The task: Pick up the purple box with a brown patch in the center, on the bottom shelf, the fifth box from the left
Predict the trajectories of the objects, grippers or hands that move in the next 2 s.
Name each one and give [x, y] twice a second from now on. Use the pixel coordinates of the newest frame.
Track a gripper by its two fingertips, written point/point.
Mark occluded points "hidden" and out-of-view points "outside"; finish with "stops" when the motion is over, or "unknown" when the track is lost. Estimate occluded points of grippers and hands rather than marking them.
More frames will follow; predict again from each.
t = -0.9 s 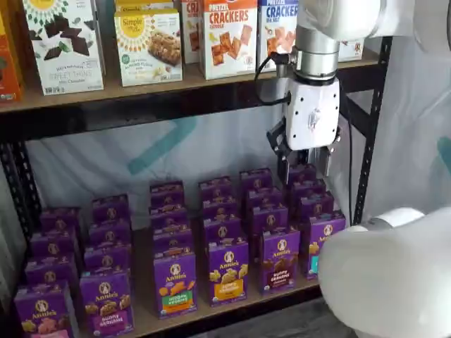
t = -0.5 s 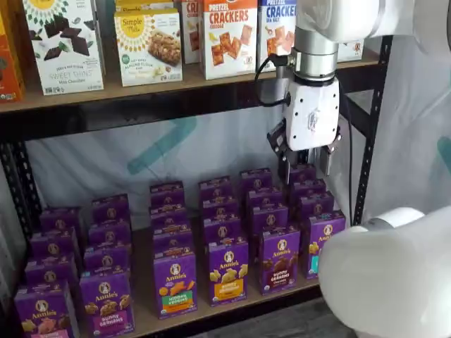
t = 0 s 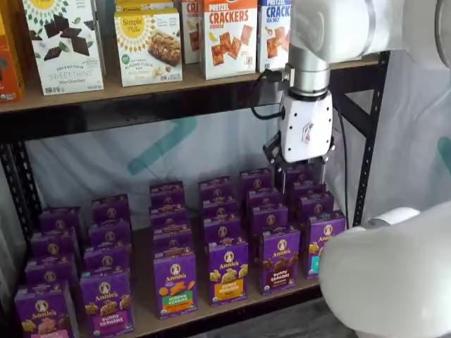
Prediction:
white two-finger gripper: [283, 193]/[322, 184] [276, 210]/[313, 201] [274, 224]/[309, 215] [272, 237]/[306, 228] [269, 250]/[301, 242]

